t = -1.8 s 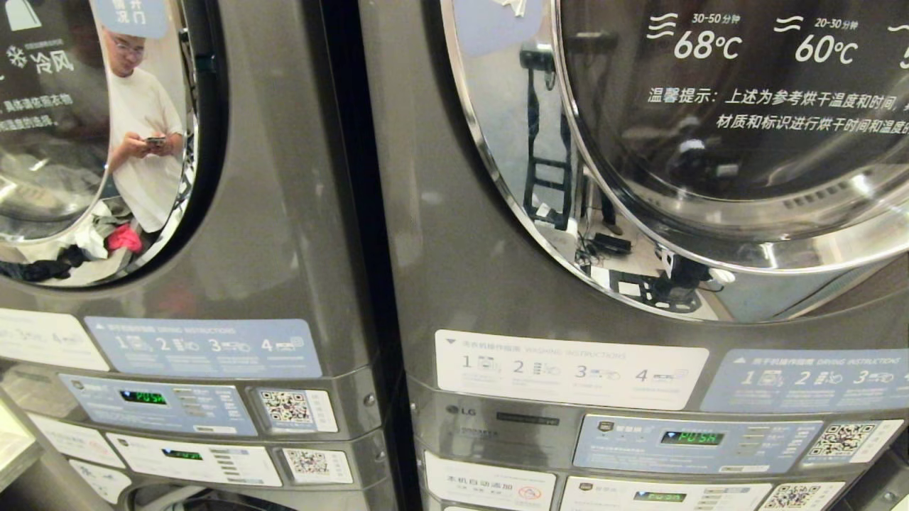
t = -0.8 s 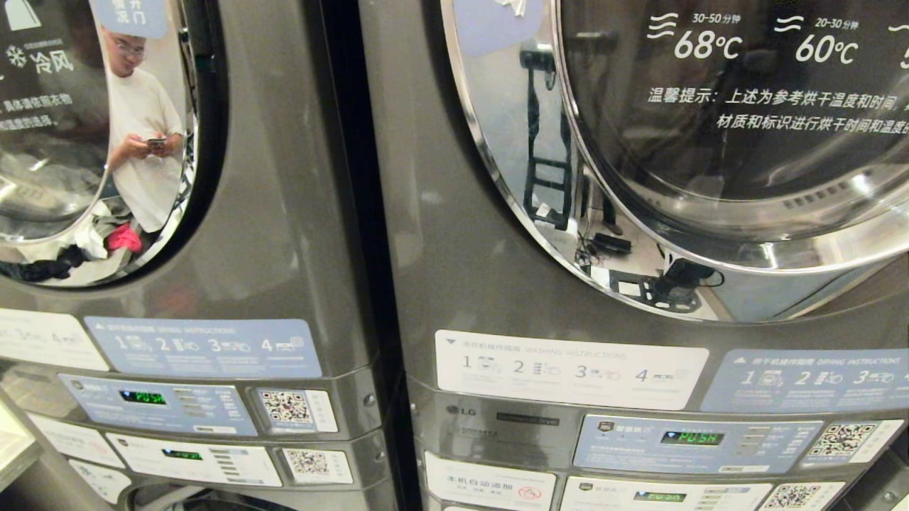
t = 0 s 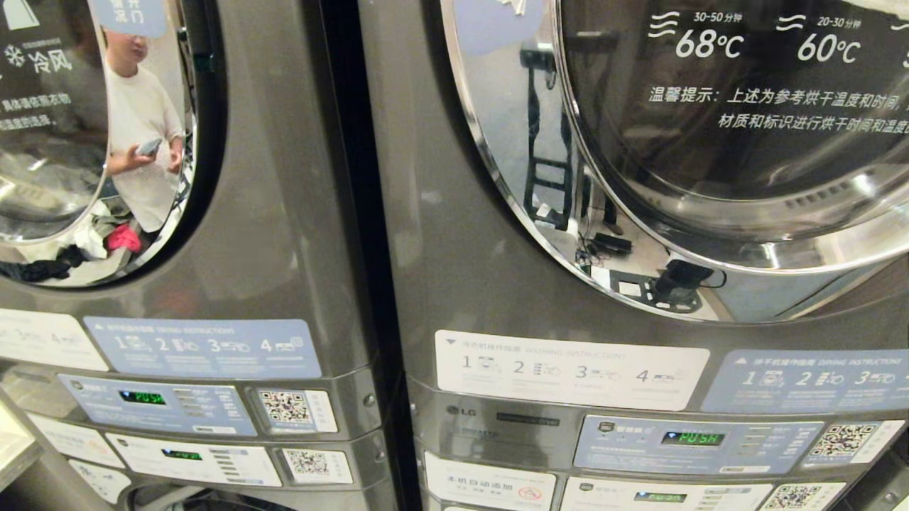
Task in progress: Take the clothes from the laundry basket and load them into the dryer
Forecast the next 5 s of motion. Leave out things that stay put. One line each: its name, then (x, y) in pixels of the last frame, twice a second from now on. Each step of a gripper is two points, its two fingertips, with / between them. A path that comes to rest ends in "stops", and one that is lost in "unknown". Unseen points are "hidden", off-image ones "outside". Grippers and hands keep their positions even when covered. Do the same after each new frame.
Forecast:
round glass dryer door: (717, 114) (717, 114) (719, 114) (723, 117) (729, 122) (741, 134) (750, 142) stops
robot's right gripper: outside outside outside outside outside outside outside/(749, 48) outside/(897, 68) outside/(898, 50) outside/(896, 7) outside

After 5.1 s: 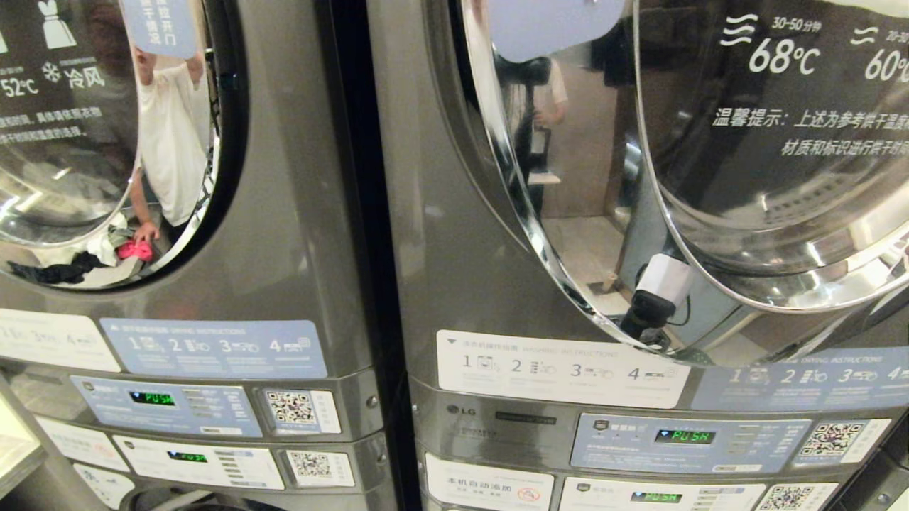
round glass dryer door: (736, 139) (710, 133) (686, 128) (685, 128) (683, 128) (683, 128) (684, 128) (698, 132) (735, 140) (827, 170) (873, 199)
robot's right gripper: outside outside (559, 5)/(623, 26) (553, 58)/(622, 59) (511, 58)/(582, 62) (489, 85)/(559, 82) (477, 98)/(542, 92) (480, 106)/(530, 97) (601, 118)/(594, 104) outside/(817, 82) outside

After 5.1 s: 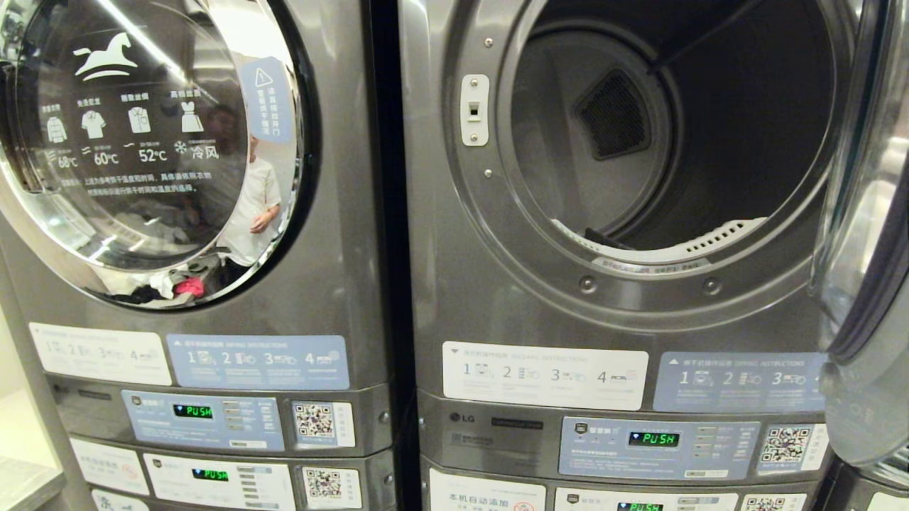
round glass dryer door: (881, 206) (881, 206) (881, 206) (881, 206) (881, 206) (881, 206) (881, 206) (866, 208) (842, 212) (638, 196) (371, 172)

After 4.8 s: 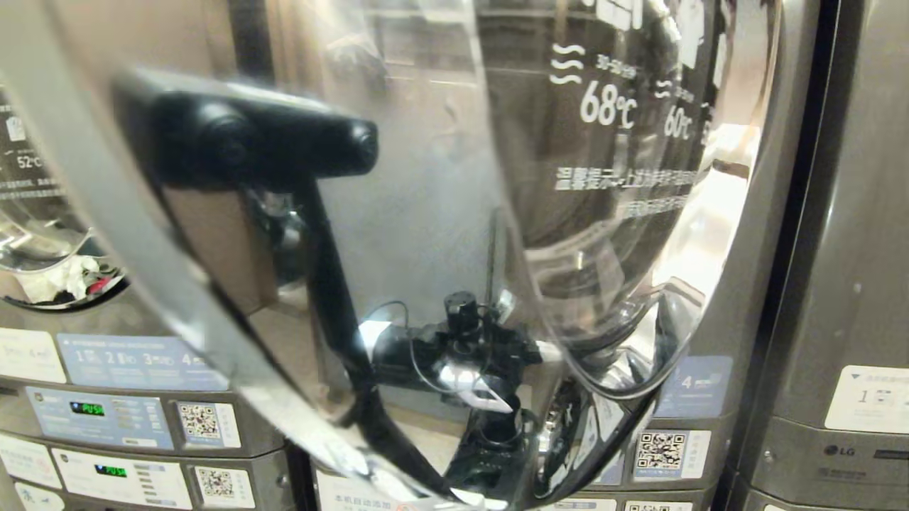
round glass dryer door: (419, 177) (299, 164) (287, 146) (295, 128) (350, 116) (376, 114) (381, 114) (381, 114) (381, 114) (389, 114) (448, 117)
robot's left gripper: outside outside outside outside outside outside outside (87, 148)/(90, 147) (201, 132)/(203, 132) (266, 144)/(268, 144) (389, 159)/(391, 160)

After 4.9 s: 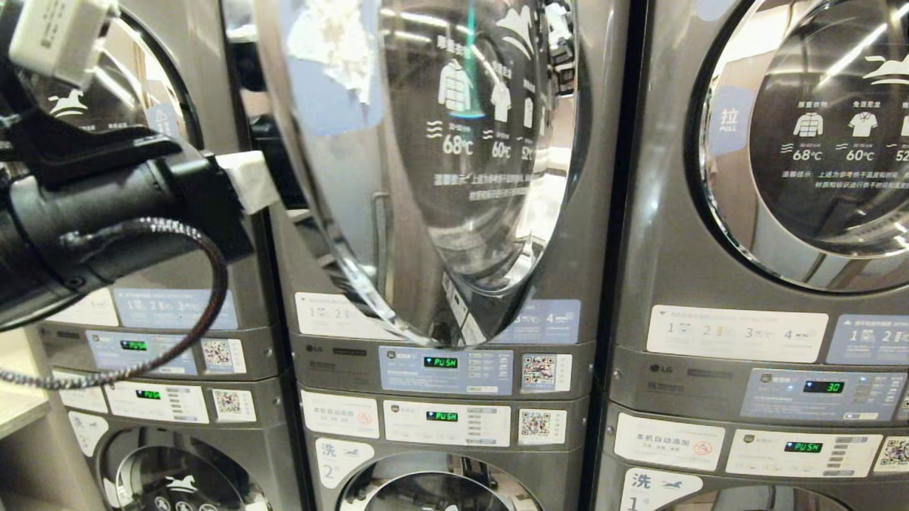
round glass dryer door: (426, 116) (586, 118) (746, 119) (767, 118) (767, 117) stops
robot's left gripper: (366, 153)/(368, 154) (575, 177)/(578, 179) (519, 192)/(522, 193) (247, 354)/(250, 355) outside outside stops

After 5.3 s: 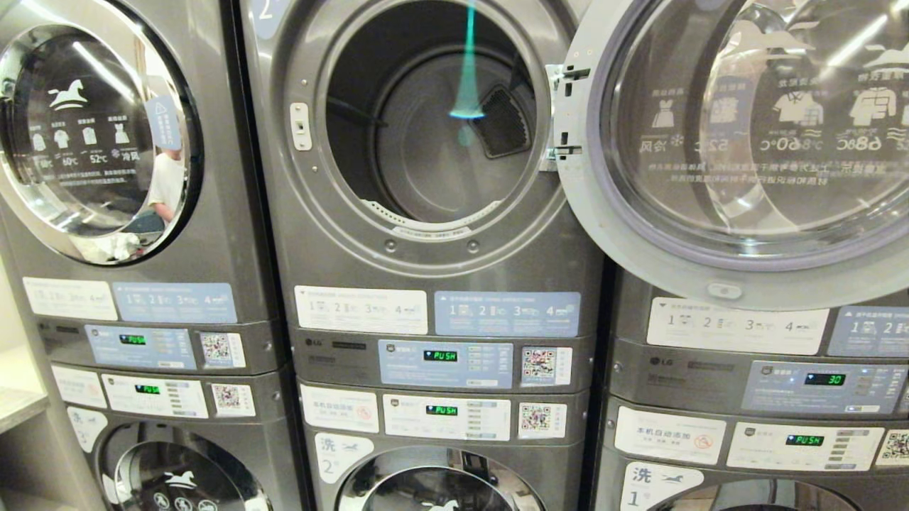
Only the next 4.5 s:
round glass dryer door: (770, 108) (771, 104) (772, 98) (773, 91) (774, 85) (774, 76) (774, 65) (771, 57) (766, 49) (760, 35)

